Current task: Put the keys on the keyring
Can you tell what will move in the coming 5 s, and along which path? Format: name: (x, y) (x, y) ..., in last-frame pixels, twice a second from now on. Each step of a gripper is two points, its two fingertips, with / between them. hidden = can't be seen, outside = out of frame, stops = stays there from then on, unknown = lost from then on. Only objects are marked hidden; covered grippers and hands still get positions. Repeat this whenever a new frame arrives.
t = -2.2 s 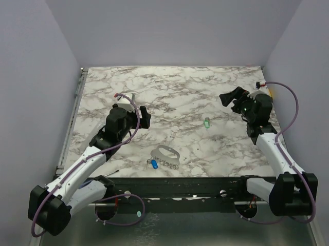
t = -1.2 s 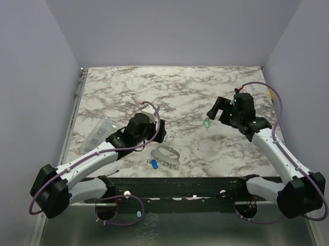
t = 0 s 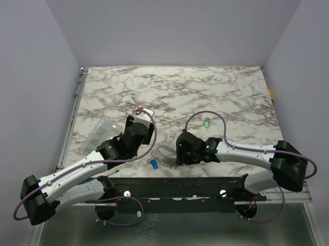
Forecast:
robot's left gripper: (136, 125)/(148, 130) (136, 125)/(148, 129) (135, 125)/(148, 129) (135, 125)/(148, 129) (135, 125)/(147, 129) (143, 127)/(154, 133) (173, 148)/(177, 160) (183, 162)/(184, 172) (180, 164)/(181, 172) (180, 164)/(180, 169) (180, 166)/(180, 166)
robot's right gripper: (177, 162)/(186, 162) (175, 165)/(183, 164) (173, 166)/(181, 165) (170, 167)/(176, 166) (173, 168)/(178, 167) (170, 156)/(186, 153) (201, 140)/(218, 144) (211, 133)/(228, 139) (210, 132)/(227, 138) stops

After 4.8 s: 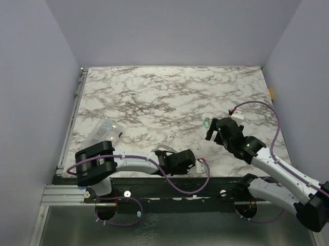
metal keyring plate with rings: (166, 156) (166, 156) (174, 154) (182, 150) (178, 150) (174, 153) (176, 156) (179, 153) (178, 154) (178, 153) (181, 151)
key with blue tag: hidden hidden (167, 165) (176, 165) (174, 166) (170, 166) (172, 172) (173, 170) (173, 166) (171, 166) (175, 162)
robot's left gripper: (180, 166)/(180, 167) (181, 163)/(181, 163) (185, 152)/(185, 152) (183, 141)/(183, 141) (180, 144)/(180, 144) (180, 144)/(180, 144) (181, 143)/(181, 143) (182, 145)/(182, 145) (182, 144)/(182, 144) (182, 143)/(182, 143) (181, 141)/(181, 141)
robot's right gripper: (209, 132)/(226, 137) (207, 132)/(224, 136) (203, 130)/(219, 133) (195, 133)/(207, 126) (183, 146)/(186, 127) (181, 150)/(178, 136) (181, 153)/(175, 136) (179, 153)/(174, 139) (179, 150)/(176, 143) stops

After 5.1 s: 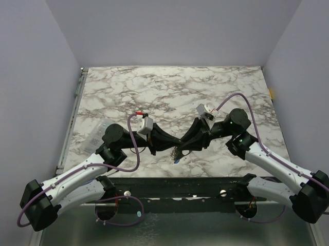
metal keyring plate with rings: (181, 151) (184, 154) (185, 154) (188, 154) (193, 163) stops
key with blue tag: (176, 161) (175, 167) (174, 166) (177, 169) (183, 177) stops
robot's left gripper: (181, 141)/(181, 141) (181, 140)/(181, 140) (176, 132)/(178, 150) (169, 135)/(171, 149) (177, 141)/(177, 152) (179, 143)/(178, 157) (183, 145)/(181, 157) (184, 147)/(182, 156) (183, 146)/(182, 155) (183, 149)/(182, 156) (183, 151)/(183, 155)
robot's right gripper: (179, 148)/(177, 144) (177, 145)/(177, 145) (180, 144)/(180, 144) (184, 147)/(184, 147) (189, 157)/(189, 157) (185, 150)/(185, 150) (184, 152)/(184, 152) (183, 154)/(183, 154) (183, 155)/(183, 155) (183, 154)/(183, 154) (183, 154)/(182, 152)

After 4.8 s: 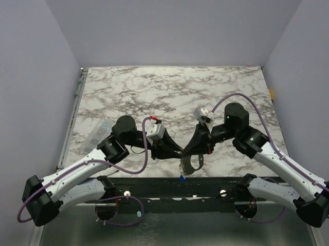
metal keyring plate with rings: (192, 162) (192, 162) (190, 161) (189, 161) (189, 164) (187, 165) (185, 165) (183, 165) (182, 166) (182, 166) (175, 156)
key with blue tag: (182, 179) (183, 177) (181, 174) (180, 176) (180, 180) (178, 182) (177, 183) (175, 183) (175, 184) (174, 182) (162, 159)
robot's left gripper: (183, 151)/(182, 155) (183, 152)/(183, 156) (183, 151)/(182, 159) (177, 141)/(176, 158) (169, 136)/(170, 150) (170, 139)/(171, 146) (172, 142)/(172, 147) (172, 144)/(172, 148) (172, 146)/(172, 148) stops
robot's right gripper: (183, 154)/(182, 153) (181, 155)/(180, 153) (180, 154)/(180, 154) (180, 151)/(180, 151) (179, 151)/(179, 151) (177, 153)/(177, 153) (174, 152)/(174, 152) (173, 152)/(173, 152) (172, 152)/(172, 152) (172, 152)/(172, 152) (174, 155)/(173, 148)

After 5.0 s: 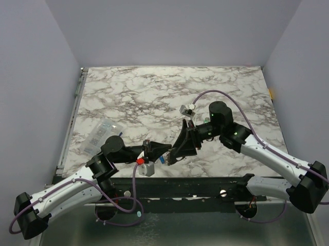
metal keyring plate with rings: (175, 156) (171, 153) (168, 151) stops
key with blue tag: (162, 159) (166, 165) (169, 170) stops
key with green tag: (207, 122) hidden hidden (207, 122) (206, 122) (204, 122) (202, 122) (200, 117) (197, 115) (194, 115) (189, 123)
robot's left gripper: (172, 148)/(172, 148) (168, 144)/(168, 144) stops
robot's right gripper: (174, 155)/(173, 148) (186, 122)/(200, 117) (200, 125)/(214, 126) (207, 118)/(216, 121) (204, 117)/(209, 120) (204, 117)/(206, 118) (205, 117)/(205, 117) (204, 111)/(204, 111) (201, 111)/(202, 111) (196, 109)/(196, 109) (189, 117)/(189, 117)

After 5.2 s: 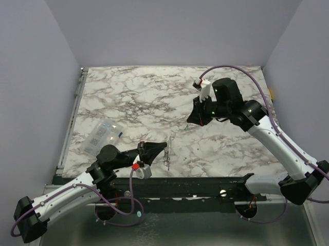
key with green tag: (187, 126) (181, 142) (174, 148) (171, 149) stops
robot's right gripper: (188, 120)/(188, 120) (181, 135)/(181, 134) (174, 142)/(174, 141) (170, 142)/(170, 142) (169, 142)/(169, 141) (168, 143)/(168, 143) (167, 143)/(167, 143) (167, 141)/(168, 141) (167, 140)/(167, 140) (167, 142)/(167, 142) (168, 143)/(168, 143)

